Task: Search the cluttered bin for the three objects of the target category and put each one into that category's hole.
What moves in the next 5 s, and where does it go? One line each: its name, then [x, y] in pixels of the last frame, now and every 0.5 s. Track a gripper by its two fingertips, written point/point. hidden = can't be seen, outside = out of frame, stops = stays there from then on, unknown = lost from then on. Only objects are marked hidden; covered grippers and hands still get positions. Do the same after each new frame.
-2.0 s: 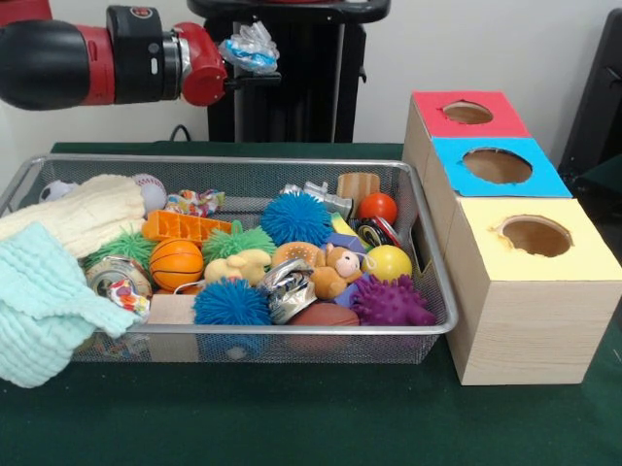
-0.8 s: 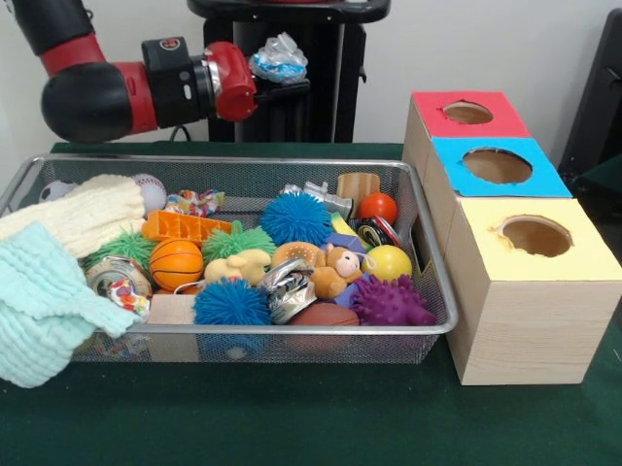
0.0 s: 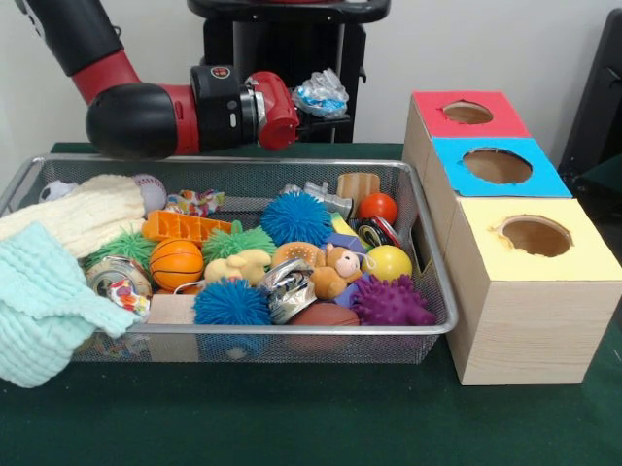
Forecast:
crumpled clear and blue plastic bottle: [322, 95] [331, 100] [331, 104] [337, 108] [359, 121] [375, 121] [404, 109] [436, 103] [454, 105] [470, 107] [480, 116]
gripper: [348, 119]/[339, 101] [358, 124]/[349, 105] [358, 128]/[351, 108] [363, 132]/[356, 112] [383, 150]/[377, 128] [400, 151]/[393, 130] [426, 138]/[418, 117] [459, 133]/[450, 112] [477, 135]/[467, 114] [495, 135]/[483, 115] [505, 148]/[493, 128]

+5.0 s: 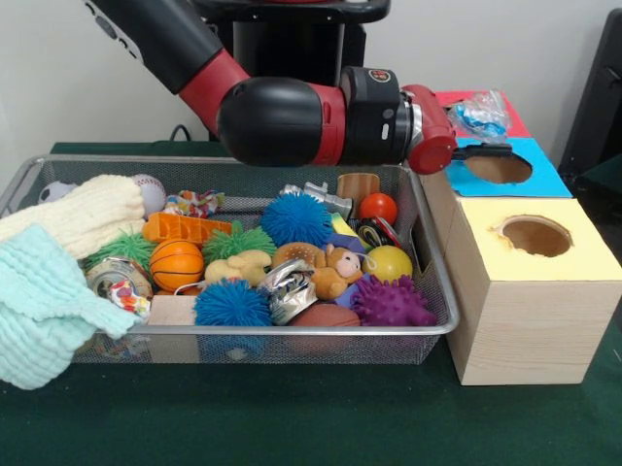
crumpled clear and blue plastic bottle: [480, 116] [485, 146] [484, 148] [487, 151] [495, 156] [499, 159] [498, 159] [495, 155] hidden hidden hidden
gripper: [504, 147]/[492, 127] [507, 174]/[495, 153] [503, 178]/[488, 160] [503, 181]/[484, 164] [507, 187]/[486, 171] [504, 192]/[480, 177] [495, 194]/[470, 178] [484, 187]/[459, 171] [414, 172]/[395, 154] [278, 164]/[271, 144] [165, 182]/[158, 162]

